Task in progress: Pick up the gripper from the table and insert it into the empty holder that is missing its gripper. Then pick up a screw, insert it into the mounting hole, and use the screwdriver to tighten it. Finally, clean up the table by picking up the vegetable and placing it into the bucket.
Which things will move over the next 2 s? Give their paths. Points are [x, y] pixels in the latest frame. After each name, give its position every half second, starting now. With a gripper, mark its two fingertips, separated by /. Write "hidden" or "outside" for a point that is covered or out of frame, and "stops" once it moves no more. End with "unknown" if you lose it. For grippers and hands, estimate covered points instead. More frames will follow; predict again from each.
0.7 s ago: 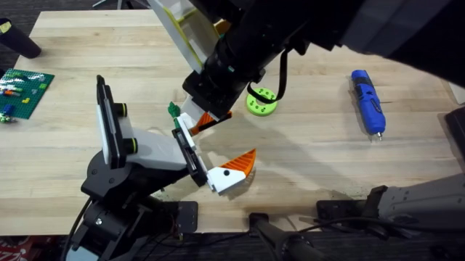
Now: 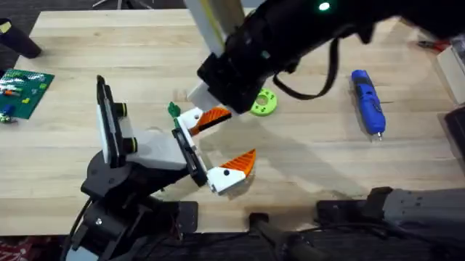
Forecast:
right gripper: [198, 106]/[205, 111] [194, 114]/[201, 119] [194, 115]/[201, 120] [194, 118]/[201, 123] [194, 119]/[201, 124]

